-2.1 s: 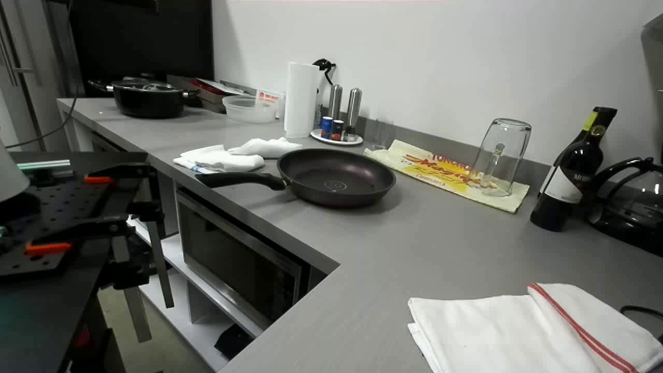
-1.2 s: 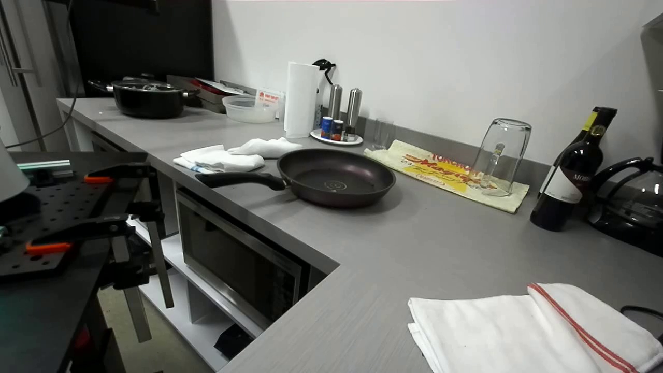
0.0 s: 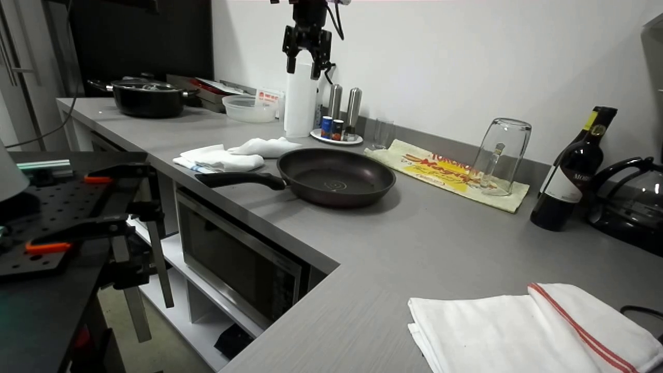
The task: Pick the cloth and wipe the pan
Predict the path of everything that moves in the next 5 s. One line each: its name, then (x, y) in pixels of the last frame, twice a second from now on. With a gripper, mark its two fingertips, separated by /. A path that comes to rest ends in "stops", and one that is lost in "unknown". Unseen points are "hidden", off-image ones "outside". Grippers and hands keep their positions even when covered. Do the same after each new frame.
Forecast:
white cloth: (265, 148) (265, 148) (265, 148) (265, 148) (265, 148) (265, 148) (264, 148) (263, 148) (270, 141) (293, 108) (310, 111)
gripper: (315, 81)/(293, 75) (301, 106)/(282, 97) (295, 120)/(279, 112) (292, 137)/(277, 129) (287, 147)/(275, 138) (281, 148)/(270, 138) (275, 153)/(266, 142) (272, 156)/(267, 149) (277, 143)/(275, 140) (296, 105)/(294, 103) (330, 80)/(327, 80)

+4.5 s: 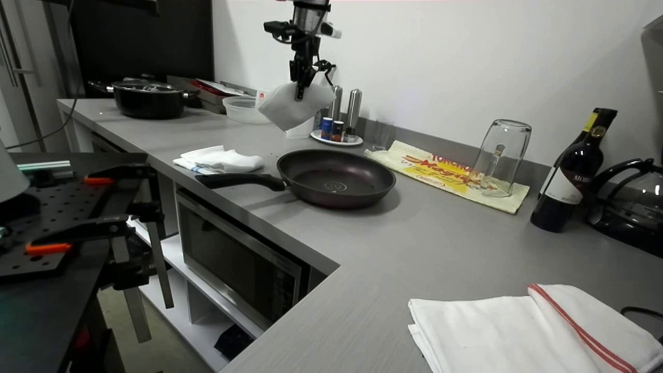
white cloth: (294, 106) (311, 112) (327, 122) (337, 153) (354, 162) (361, 169) (363, 175) (364, 180) (352, 176) (336, 169) (321, 163)
gripper: (298, 102)/(296, 100) (332, 81)/(329, 81) (333, 115)/(329, 116) (343, 147)/(338, 149) (363, 156)/(358, 158) (366, 168)/(361, 170) (371, 188)/(367, 189) (370, 192)/(366, 193) (354, 193)/(350, 193) (333, 176)/(330, 175) (319, 168)/(318, 166)

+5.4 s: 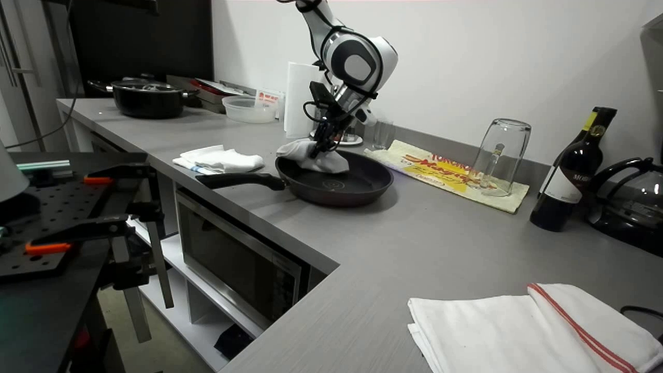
white cloth: (313, 155) (319, 143) (298, 115) (285, 116) (275, 126) (269, 137) (269, 148) stops
gripper: (311, 159)/(310, 156) (318, 147)/(317, 144) (307, 112)/(306, 109) (268, 110)/(265, 107) (268, 126)/(265, 124) (274, 128)/(268, 124) (279, 108)/(265, 100) (280, 72)/(264, 67) (264, 16)/(248, 17) outside/(220, 0) outside/(204, 2)

